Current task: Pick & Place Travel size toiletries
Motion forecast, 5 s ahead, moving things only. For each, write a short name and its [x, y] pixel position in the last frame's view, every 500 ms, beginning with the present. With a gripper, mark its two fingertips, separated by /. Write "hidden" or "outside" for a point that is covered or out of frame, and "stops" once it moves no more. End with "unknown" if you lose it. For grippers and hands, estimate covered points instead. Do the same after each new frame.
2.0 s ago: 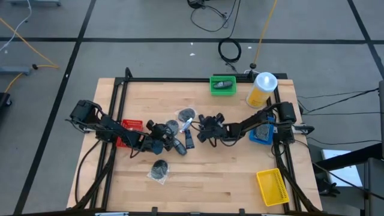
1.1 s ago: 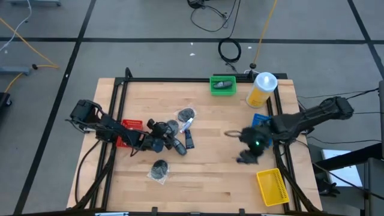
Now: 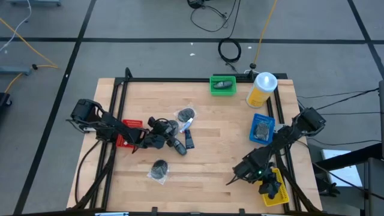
dark navy toiletry tube: [189, 139] [189, 139] [189, 139] [189, 139] [189, 139] [189, 140] [192, 143] [202, 142] [209, 145] stops
robot's right gripper: [277, 193]/[277, 192] [277, 192]/[278, 187] [263, 175]/[265, 171] [213, 137]/[214, 132] [193, 134]/[197, 125] [185, 134]/[190, 126] [188, 142]/[190, 133] [195, 139]/[199, 131] [199, 138]/[204, 130] [210, 143]/[215, 136] [208, 147]/[212, 140]

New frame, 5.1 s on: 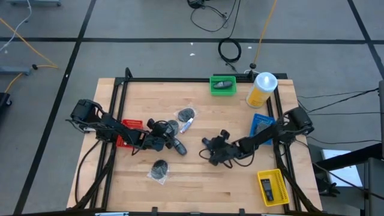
dark navy toiletry tube: [210, 146] [244, 165] hidden hidden [275, 184] stops
small white toothpaste tube: [187, 125] [187, 125] [187, 125] [187, 125] [187, 125] [187, 125] [187, 125] [187, 125] [187, 126] [188, 128] [195, 133]
robot's right gripper: [209, 148]/[211, 142] [237, 164]/[237, 163] [278, 189]/[278, 188] [279, 192]/[278, 191] [280, 191]/[279, 187] [264, 180]/[265, 175] [215, 142]/[216, 137] [201, 136]/[203, 128] [187, 132]/[185, 122] [190, 133]/[188, 126] [194, 137]/[194, 135]

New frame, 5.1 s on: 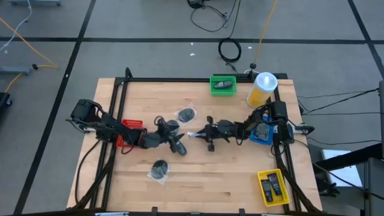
small white toothpaste tube: [196, 134] [193, 130] [192, 131] [178, 129] hidden hidden hidden hidden [128, 134] stops
robot's left gripper: [181, 126]/[185, 133] [190, 126]/[194, 132] [193, 129]/[195, 133] [181, 128]/[182, 129] [131, 128]/[132, 129] [127, 128]/[129, 129] [127, 128]/[131, 129] [132, 121]/[141, 126] [171, 113]/[177, 120] [168, 113]/[175, 118] [168, 114]/[175, 120]
robot's right gripper: [195, 135]/[195, 133] [194, 130]/[194, 128] [193, 132]/[194, 129] [193, 137]/[194, 130] [193, 138]/[194, 130] [193, 138]/[194, 131] [193, 138]/[194, 131] [193, 138]/[194, 131] [195, 135]/[195, 128] [188, 115]/[191, 108] [188, 110]/[193, 103]

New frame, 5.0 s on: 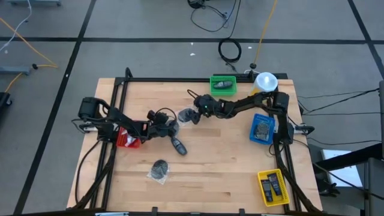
plastic-wrapped dark round sponge: [186, 115] [190, 117] [218, 123] [253, 130] [263, 131] [260, 130] stops
plastic-wrapped dark round sponge: [171, 128] [171, 128] [172, 129] [172, 129] [172, 129] [172, 129] [172, 129] [172, 129] [172, 129] [172, 130] [181, 130]
robot's left gripper: [168, 114]/[175, 120] [168, 114]/[175, 120] [169, 116]/[176, 122] [169, 116]/[176, 122] [169, 116]/[176, 122] [169, 115]/[176, 121] [169, 115]/[176, 121] [169, 115]/[176, 121] [171, 115]/[177, 122] [163, 123]/[170, 128] [177, 128]/[179, 129]
robot's right gripper: [188, 110]/[193, 103] [191, 112]/[192, 110] [211, 118]/[211, 117] [259, 120]/[259, 120] [271, 125]/[271, 125] [261, 122]/[261, 122] [258, 119]/[258, 118] [250, 117]/[253, 111] [216, 127]/[216, 121] [209, 133]/[210, 127] [209, 134]/[209, 128]

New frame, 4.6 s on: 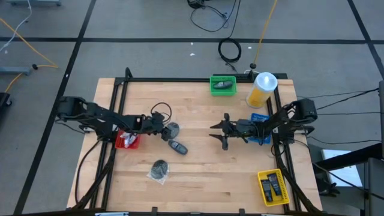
plastic-wrapped dark round sponge: [172, 130] [183, 130] [191, 128] [197, 125] [204, 127] [217, 129] [250, 127] [259, 126] hidden hidden hidden
robot's left gripper: [165, 125]/[172, 130] [181, 127]/[181, 127] [189, 121]/[189, 121] [194, 119]/[194, 119] [195, 116]/[195, 117] [188, 118]/[190, 123] [183, 123]/[186, 128] stops
robot's right gripper: [209, 134]/[209, 128] [209, 134]/[209, 128] [203, 140]/[201, 133] [202, 129]/[199, 128] [199, 127]/[199, 126] [217, 129]/[217, 127] [250, 130]/[251, 130] [264, 119]/[266, 119] [263, 119]/[264, 119] [259, 120]/[260, 120] [257, 125]/[259, 125]

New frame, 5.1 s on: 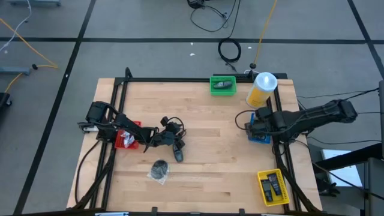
robot's left gripper: [183, 125]/[186, 129] [183, 125]/[187, 129] [183, 125]/[187, 129] [184, 124]/[187, 129] [184, 125]/[187, 129] [184, 125]/[187, 129] [184, 125]/[187, 129] [184, 125]/[187, 129] [184, 125]/[187, 129] [184, 125]/[187, 129] [175, 131]/[177, 137]
robot's right gripper: [257, 125]/[259, 125] [262, 130]/[264, 129] [255, 124]/[262, 121] [254, 124]/[257, 121] [266, 133]/[266, 133] [257, 124]/[257, 124] [264, 133]/[264, 133] [263, 129]/[264, 129] [256, 126]/[256, 126] [230, 117]/[230, 117] [213, 132]/[213, 131]

